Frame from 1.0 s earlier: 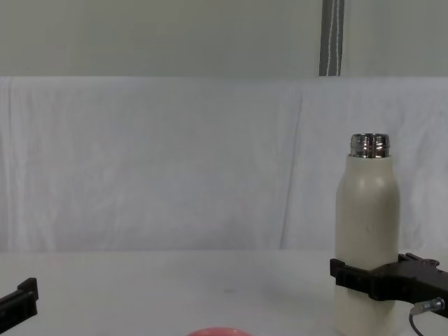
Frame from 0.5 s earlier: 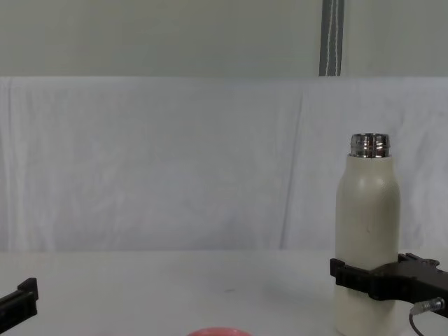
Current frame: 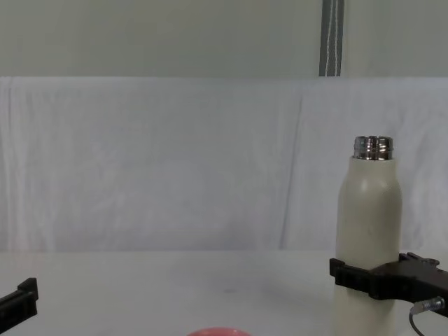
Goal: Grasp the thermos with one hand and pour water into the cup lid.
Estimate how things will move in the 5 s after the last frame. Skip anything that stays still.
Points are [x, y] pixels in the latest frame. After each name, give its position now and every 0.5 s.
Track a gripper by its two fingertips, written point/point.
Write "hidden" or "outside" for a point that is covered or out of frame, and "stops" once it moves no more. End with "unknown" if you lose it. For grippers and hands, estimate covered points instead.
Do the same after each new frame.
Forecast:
robot's right gripper: [330, 260]/[378, 253] [330, 260]/[378, 254] [331, 262]/[379, 256] [333, 275]/[381, 270] [335, 286]/[383, 281] [343, 286]/[392, 279] [361, 276]/[412, 268] [370, 257]/[423, 248] [354, 247]/[410, 234] [345, 257]/[401, 240] [347, 260]/[404, 244]

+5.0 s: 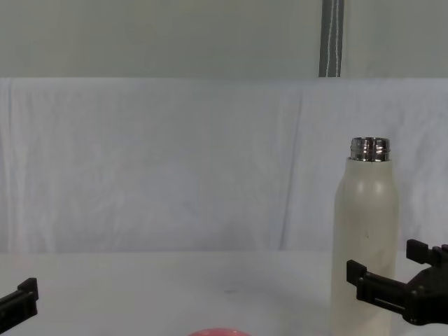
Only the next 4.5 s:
robot's right gripper: [347, 260]/[404, 244] [355, 273]/[413, 257] [363, 271]/[422, 256] stops

